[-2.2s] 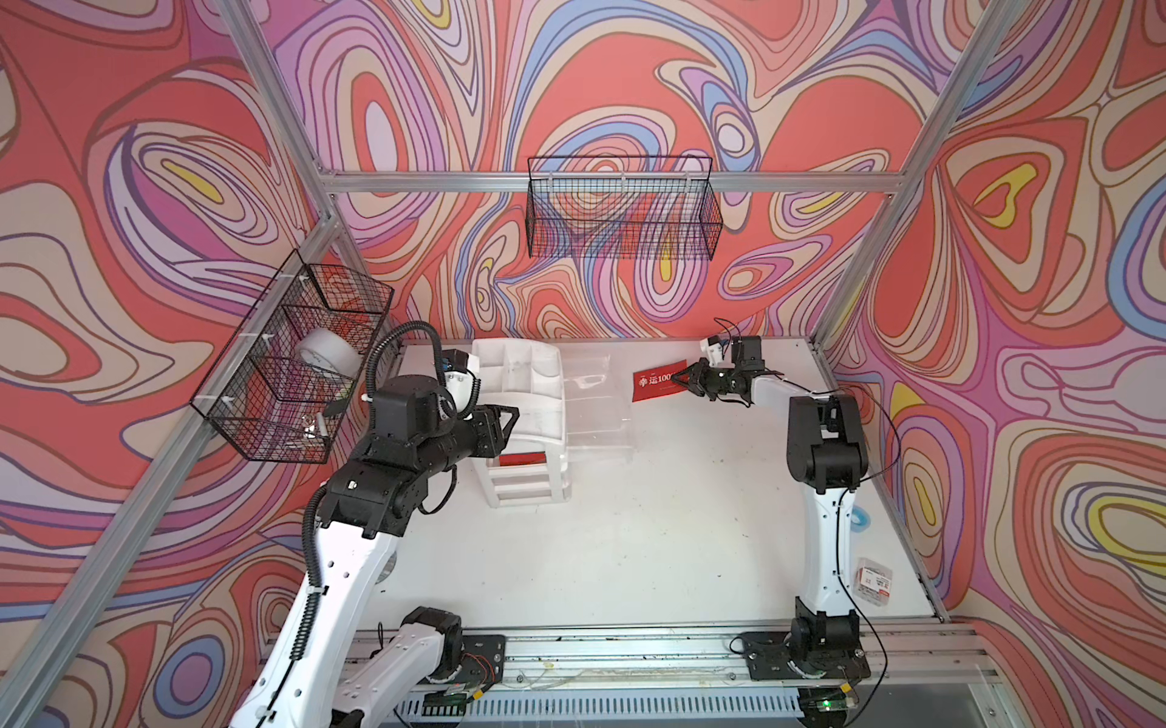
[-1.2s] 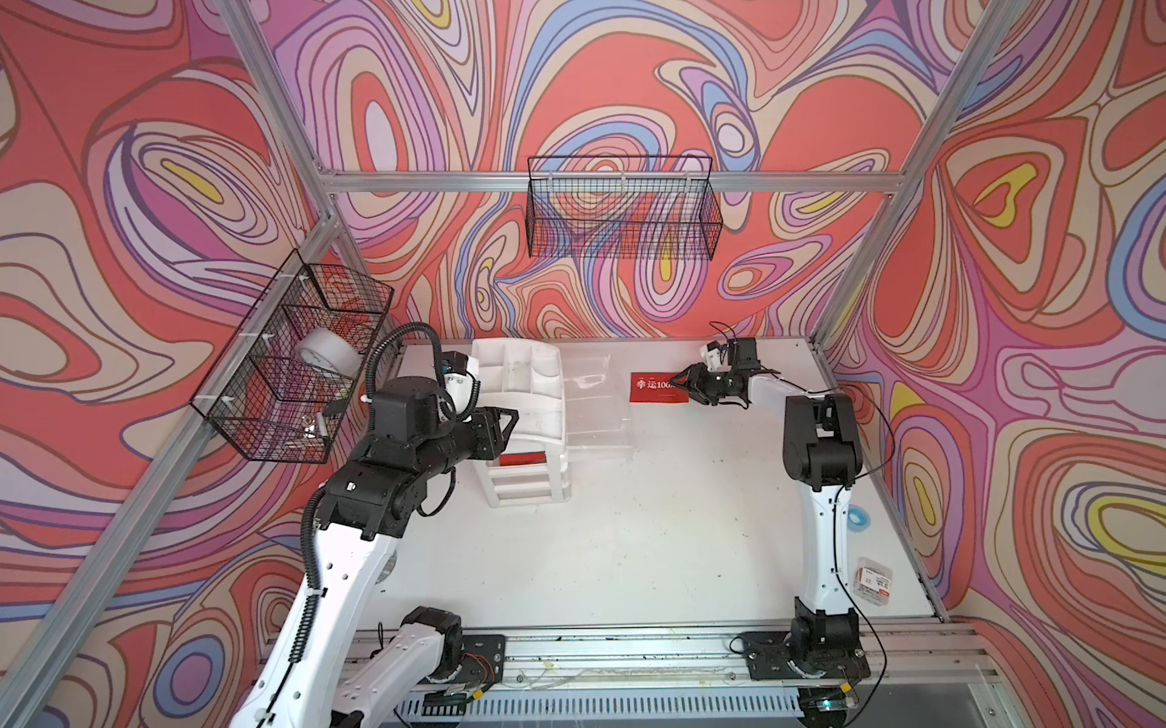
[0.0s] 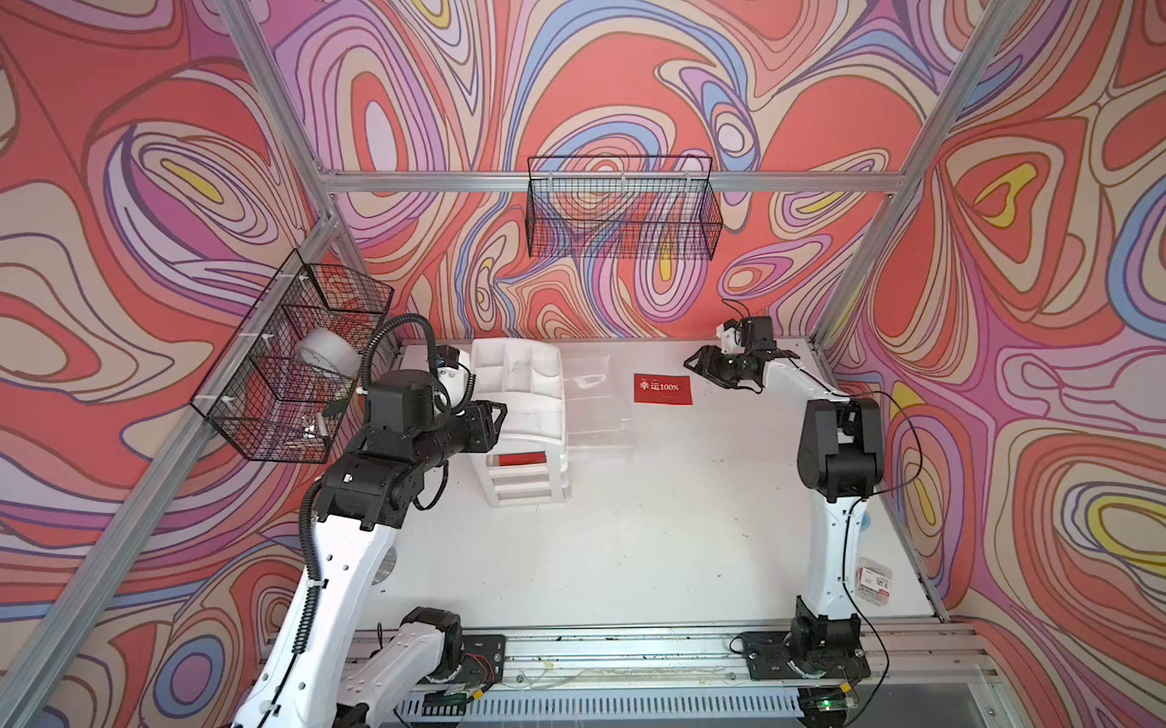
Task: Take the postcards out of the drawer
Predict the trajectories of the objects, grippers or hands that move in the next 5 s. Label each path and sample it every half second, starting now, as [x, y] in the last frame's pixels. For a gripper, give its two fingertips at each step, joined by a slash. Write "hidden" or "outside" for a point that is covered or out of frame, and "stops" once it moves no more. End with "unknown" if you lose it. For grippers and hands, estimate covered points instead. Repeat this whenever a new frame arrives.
clear plastic drawer: [592, 404] [592, 404] [592, 404] [592, 404] [591, 404] [583, 404] [570, 404] [550, 404] [531, 404] [522, 404] [518, 404]
robot's left gripper: [485, 408]/[504, 407] [466, 399]/[486, 396] [466, 399]/[483, 396] [469, 398]/[480, 396] [471, 395]/[478, 394] [472, 394]/[477, 393] [471, 394]/[475, 393] [478, 393]/[481, 392] stops
robot's right gripper: [687, 363]/[702, 373] [700, 357]/[716, 365] [681, 386]/[695, 392] [641, 399]/[653, 403] [626, 400]/[635, 403] [617, 399]/[626, 401] [611, 396]/[617, 398] [586, 404]/[591, 407] [570, 408]/[574, 410] stops

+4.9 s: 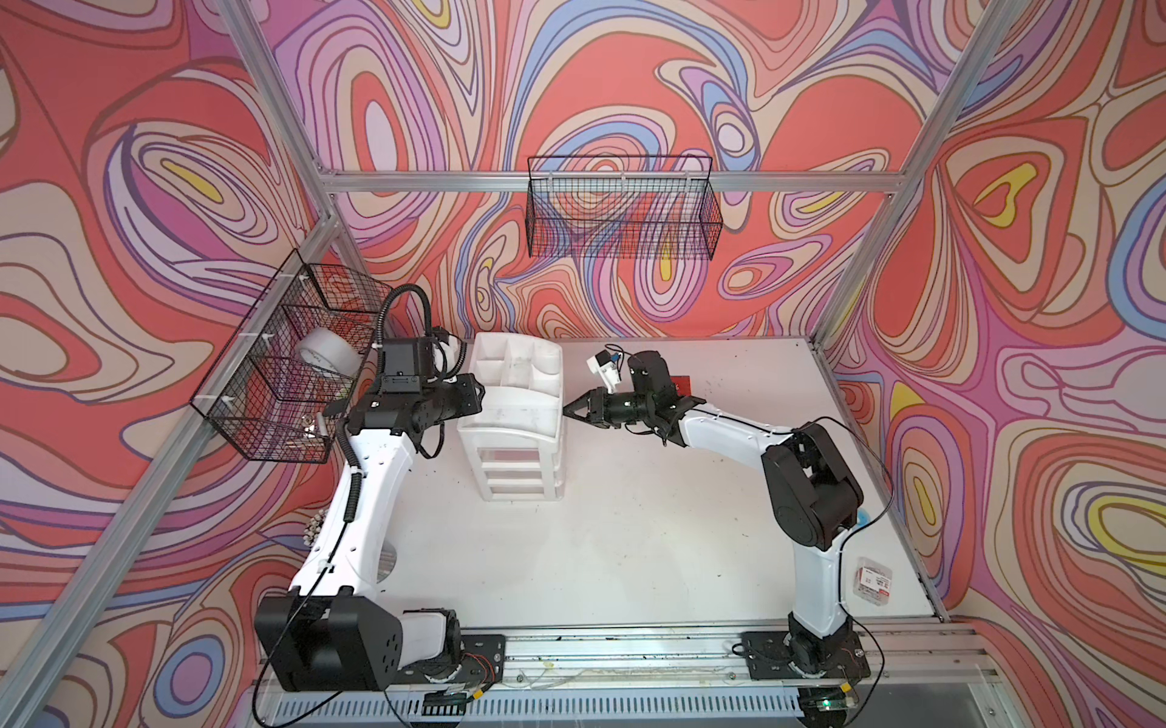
robot's right gripper: [562, 412]/[566, 414] [567, 419]/[573, 421] [571, 425]/[577, 428] [575, 429]/[583, 434] [571, 423]/[578, 431] [567, 420]/[572, 430] [565, 416]/[567, 426] [565, 414]/[565, 425] [568, 415]/[567, 426] [573, 417]/[572, 427] [584, 414]/[583, 424]

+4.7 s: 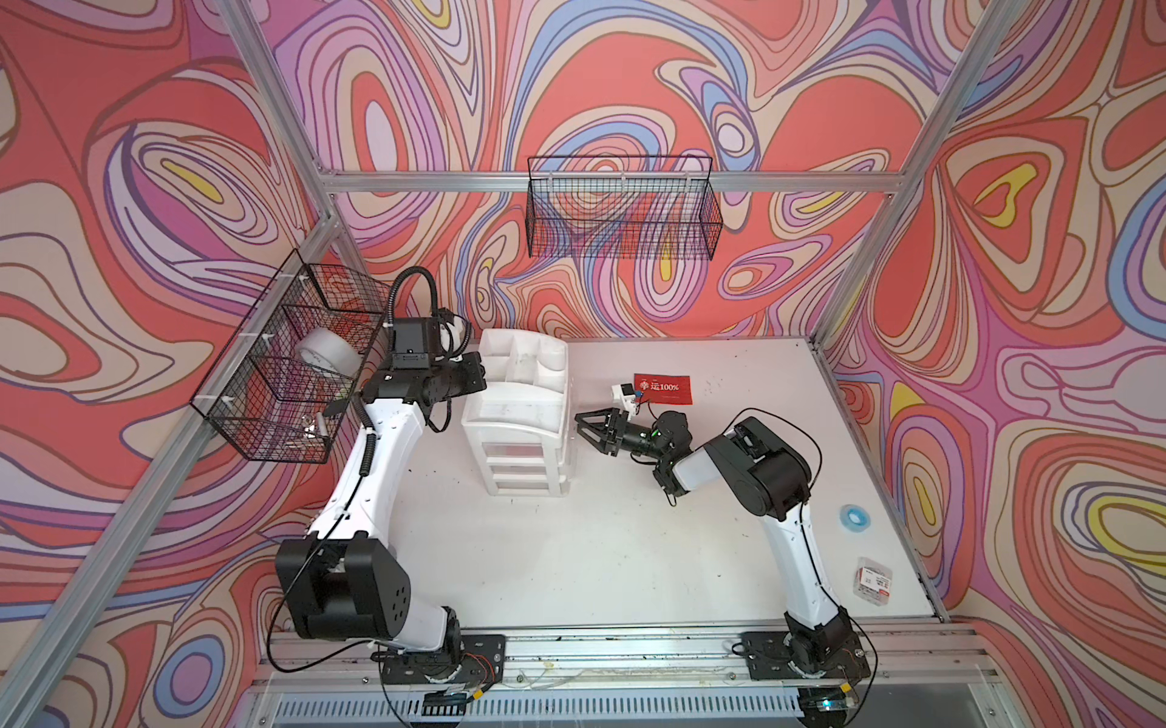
clear plastic drawer: [530, 422] [535, 422] [540, 422] [541, 422] [541, 422] [549, 422] stops
robot's right gripper: [577, 416]/[576, 426] [585, 413]/[584, 423] [586, 413]/[584, 424] [585, 416]/[584, 426] [583, 414]/[581, 424] [593, 414]/[591, 424] [610, 404]/[607, 412] [606, 418]/[605, 428] [594, 413]/[593, 424] stops

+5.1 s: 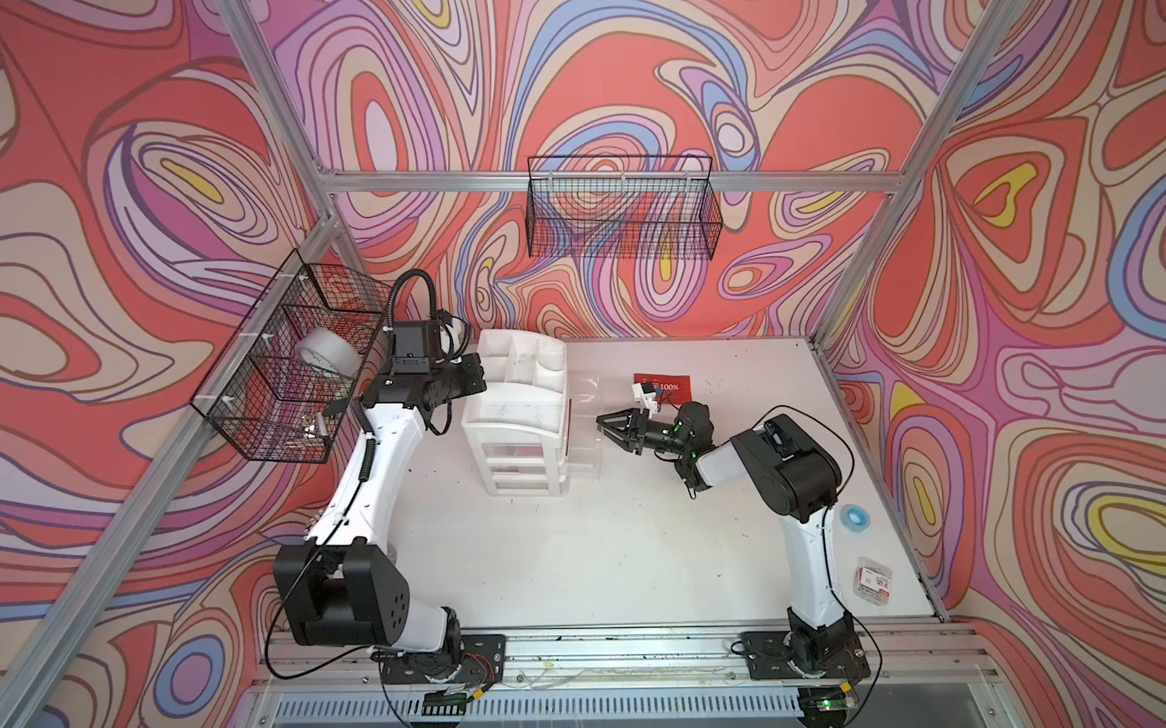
red postcard with rows of text: [547, 430] [557, 430] [566, 430] stops
clear plastic drawer: [557, 422] [570, 422] [580, 422] stops
robot's right gripper: [598, 419]/[598, 426] [609, 418]/[610, 426] [619, 417]/[620, 425] [623, 420]/[623, 428] [623, 416]/[624, 424] [626, 412]/[628, 420] [630, 384]/[640, 391] [582, 401]/[599, 404] [580, 417]/[598, 419] [577, 419]/[595, 421] [572, 421]/[587, 422]

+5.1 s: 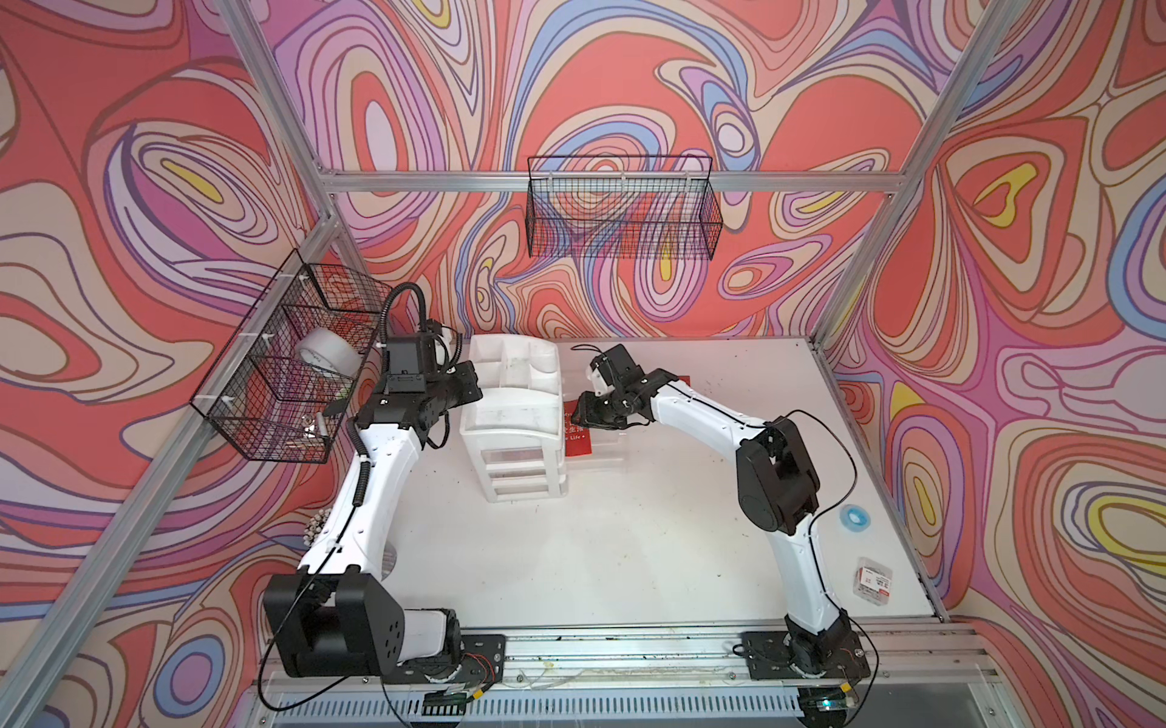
red postcard with rows of text: [568, 428] [568, 428] [567, 428] [567, 426] [569, 422] [587, 400] [608, 390] [607, 409] [607, 422] stops
robot's left gripper: [473, 378]/[475, 377] [473, 378]/[475, 378] [473, 378]/[475, 378] [471, 379]/[476, 378] [467, 377]/[477, 375] [467, 370]/[478, 368] [532, 374]/[543, 376] [569, 391]/[579, 397] [571, 395]/[581, 402] [581, 406]/[590, 413] [587, 413]/[587, 413]
robot's right gripper: [572, 420]/[586, 422] [571, 417]/[583, 419] [568, 423]/[577, 424] [571, 423]/[571, 423] [571, 420]/[571, 420] [599, 392]/[599, 392] [615, 386]/[615, 386] [614, 407]/[614, 407] [611, 417]/[611, 417] [610, 422]/[610, 422] [611, 427]/[611, 427]

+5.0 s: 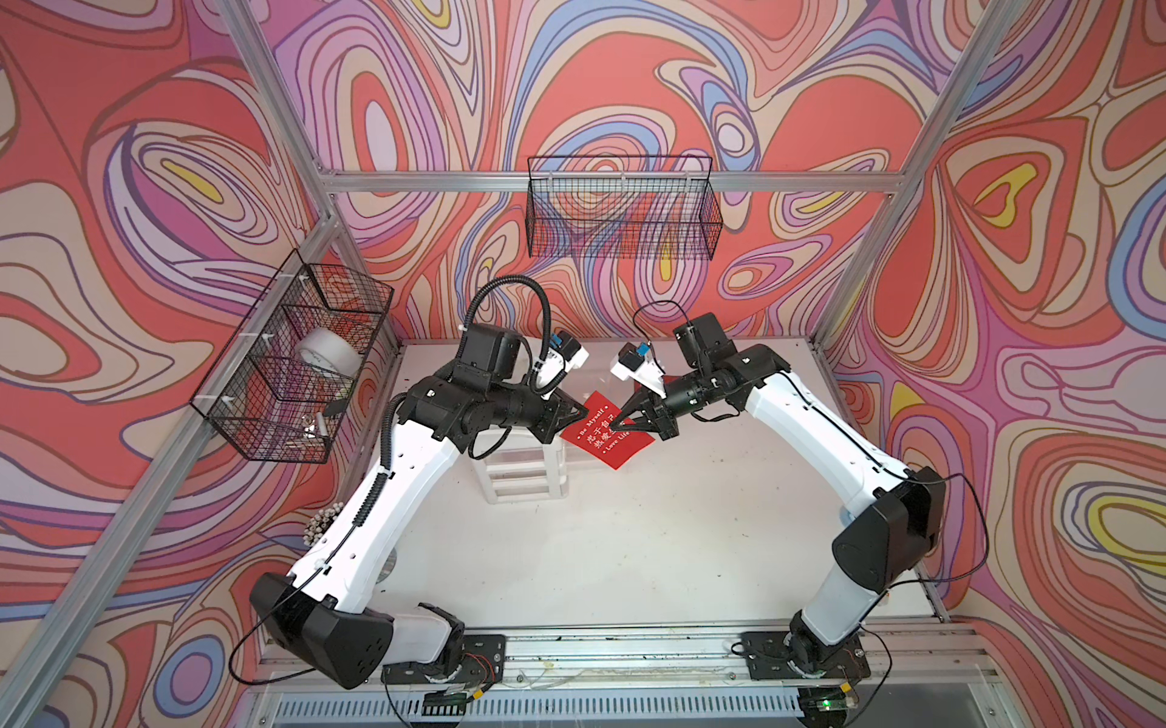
red postcard with rows of text: [607, 430] [606, 423] [602, 391] [612, 385] [616, 380] [616, 371] [618, 369] [636, 363] [654, 356] [669, 374] [667, 400]
robot's left gripper: [587, 413]/[587, 413] [587, 407]/[587, 407] [586, 380]/[586, 380] [595, 376]/[595, 376] [594, 372]/[594, 372] [592, 366]/[592, 366] [594, 364]/[594, 364] [592, 364]/[592, 364] [566, 374]/[573, 375] [497, 377]/[505, 376] [475, 384]/[485, 382]
robot's right gripper: [611, 427]/[611, 427] [620, 417]/[621, 410] [640, 391]/[645, 389] [642, 380]/[646, 380] [642, 377]/[645, 378] [640, 379]/[642, 380] [639, 377]/[639, 378] [638, 380]/[638, 380] [658, 360]/[658, 360] [693, 380]/[693, 380] [684, 415]/[684, 415]

